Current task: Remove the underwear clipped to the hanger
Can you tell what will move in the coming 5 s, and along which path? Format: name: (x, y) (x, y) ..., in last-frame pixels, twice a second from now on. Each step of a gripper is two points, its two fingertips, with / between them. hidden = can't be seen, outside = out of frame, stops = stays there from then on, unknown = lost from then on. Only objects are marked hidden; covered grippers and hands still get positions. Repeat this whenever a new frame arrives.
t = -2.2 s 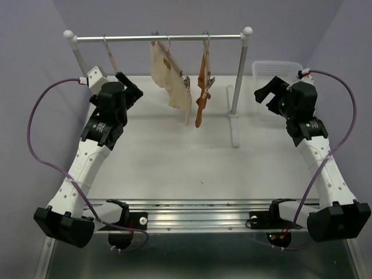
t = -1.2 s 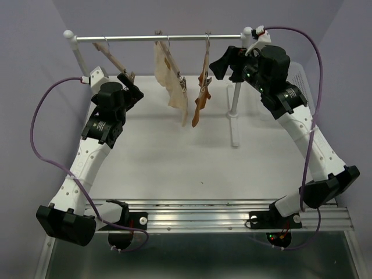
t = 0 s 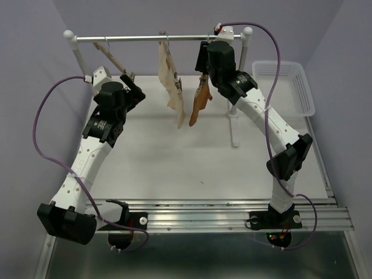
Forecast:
brown underwear: (202, 94) (202, 92) (201, 86) (205, 82) (207, 82) (212, 92) (216, 121) (220, 136) (223, 139) (227, 140) (230, 141)
wooden clip hanger: (208, 61) (208, 60) (207, 57) (209, 54) (212, 55) (215, 71) (213, 105) (212, 121) (212, 127) (214, 130) (216, 131)
robot's left gripper: (122, 101)/(139, 89) (122, 101)/(139, 89) (120, 101)/(138, 88) (120, 100)/(138, 88) (122, 100)/(139, 88) (125, 100)/(142, 89) (135, 109)/(153, 101) (150, 121)/(165, 119) (163, 129)/(176, 131) (169, 128)/(180, 135) (177, 138)/(188, 148)
robot's right gripper: (200, 57)/(213, 59) (204, 57)/(211, 58) (208, 58)/(210, 58) (211, 53)/(213, 53) (212, 56)/(214, 56) (215, 66)/(218, 66) (213, 107)/(214, 105) (208, 121)/(208, 118) (206, 120)/(205, 118) (210, 132)/(210, 130) (211, 133)/(210, 130)

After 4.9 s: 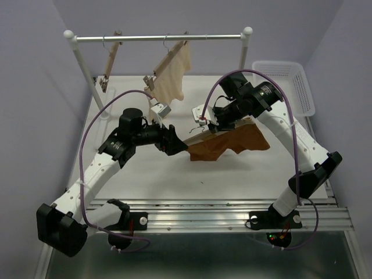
brown underwear: (230, 141) (231, 142) (231, 143) (228, 144) (230, 143) (230, 142) (230, 143) (229, 143) (227, 143) (223, 144) (216, 146)
robot's left gripper: (177, 137)/(187, 146) (180, 143)/(189, 153) (180, 146)/(188, 153) (178, 144)/(185, 151) (176, 144)/(188, 154) (174, 144)/(186, 153) (176, 146)/(185, 153) (176, 143)/(185, 150) (178, 144)/(184, 149) (177, 142)/(183, 147) (174, 138)/(180, 143)

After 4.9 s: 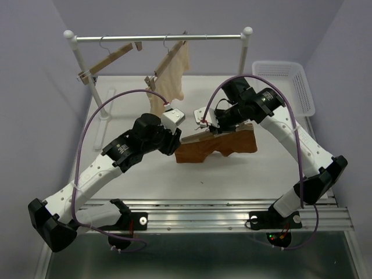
brown underwear: (217, 145) (209, 149) (192, 157) (177, 166) (179, 163) (179, 163) (178, 162) (179, 162) (184, 162) (186, 162) (183, 162)
wooden clip hanger: (212, 133) (208, 135) (204, 141) (198, 149) (197, 146) (195, 144) (193, 142) (195, 142) (199, 141) (199, 140) (199, 144)
robot's left gripper: (174, 138)/(180, 143) (174, 136)/(181, 141) (175, 134)/(181, 138) (178, 130)/(185, 135) (175, 130)/(181, 134) (170, 129)/(177, 132) (168, 128)/(175, 131) (169, 128)/(176, 131) (172, 126)/(179, 130) (172, 127)/(179, 131) (168, 132)/(175, 135)
robot's right gripper: (212, 133)/(211, 131) (212, 135)/(211, 133) (204, 142)/(203, 138) (201, 150)/(198, 140) (193, 141)/(193, 120) (196, 105)/(208, 92) (208, 143)/(212, 125) (203, 146)/(203, 130) (196, 150)/(194, 136) (194, 145)/(193, 139) (196, 140)/(196, 140)

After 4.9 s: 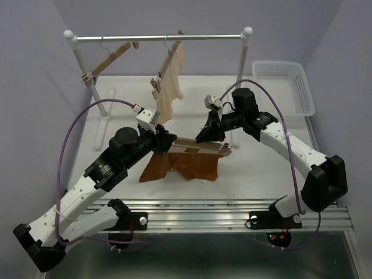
brown underwear: (184, 162) (178, 162) (178, 162) (177, 162) (190, 146) (206, 150) stops
wooden clip hanger: (200, 144) (195, 145) (195, 142) (195, 142) (192, 130) (205, 136) stops
robot's left gripper: (168, 131)/(175, 134) (167, 130)/(174, 133) (165, 127)/(172, 130) (165, 126)/(172, 128) (158, 131)/(177, 136) (160, 136)/(179, 142) (170, 142)/(183, 150) (172, 143)/(182, 149) (173, 144)/(180, 148) (174, 144)/(180, 148) (172, 142)/(185, 149)
robot's right gripper: (195, 139)/(195, 139) (195, 144)/(195, 134) (195, 145)/(194, 136) (194, 145)/(194, 143) (195, 130)/(194, 128) (206, 136)/(205, 134) stops

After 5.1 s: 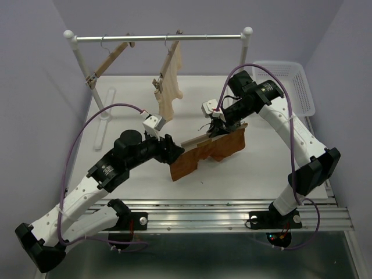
brown underwear: (208, 151) (209, 150) (225, 160) (224, 162) (224, 162) (222, 162) (217, 159) (210, 152) (207, 157) stops
wooden clip hanger: (207, 136) (208, 136) (208, 136) (206, 135) (205, 138) (204, 136) (199, 135) (194, 134) (194, 138) (194, 139) (195, 141)
robot's left gripper: (172, 142)/(184, 149) (176, 145)/(179, 147) (170, 141)/(183, 150) (161, 136)/(180, 142) (175, 129)/(192, 139) (194, 137)/(198, 142) (193, 141)/(194, 142) (187, 142)/(188, 143) (183, 146)/(185, 148) stops
robot's right gripper: (208, 137)/(207, 134) (208, 137)/(207, 134) (208, 137)/(206, 135) (207, 136)/(206, 134) (206, 139)/(205, 137) (205, 138)/(204, 136) (207, 142)/(203, 125) (214, 133)/(214, 109) (220, 133)/(217, 115) (220, 136)/(216, 120) (219, 134)/(216, 125)

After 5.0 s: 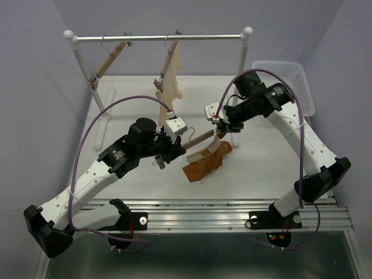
wooden clip hanger: (195, 141) (195, 141) (193, 139) (192, 138) (192, 138) (197, 134) (214, 109) (223, 73) (210, 46) (204, 44) (210, 47)
robot's left gripper: (184, 149)/(185, 150) (184, 149)/(185, 151) (183, 147)/(184, 148) (183, 145)/(185, 147) (184, 145)/(185, 147) (168, 130)/(185, 144) (122, 117)/(145, 112) (109, 120)/(130, 109) (113, 121)/(134, 110) stops
robot's right gripper: (219, 134)/(216, 125) (217, 131)/(217, 131) (217, 131)/(215, 125) (212, 141)/(206, 118) (199, 143)/(194, 128) (199, 137)/(198, 135) (218, 115)/(219, 113) (224, 83)/(226, 83) (210, 57)/(213, 57) (204, 58)/(207, 57) (199, 67)/(217, 65)

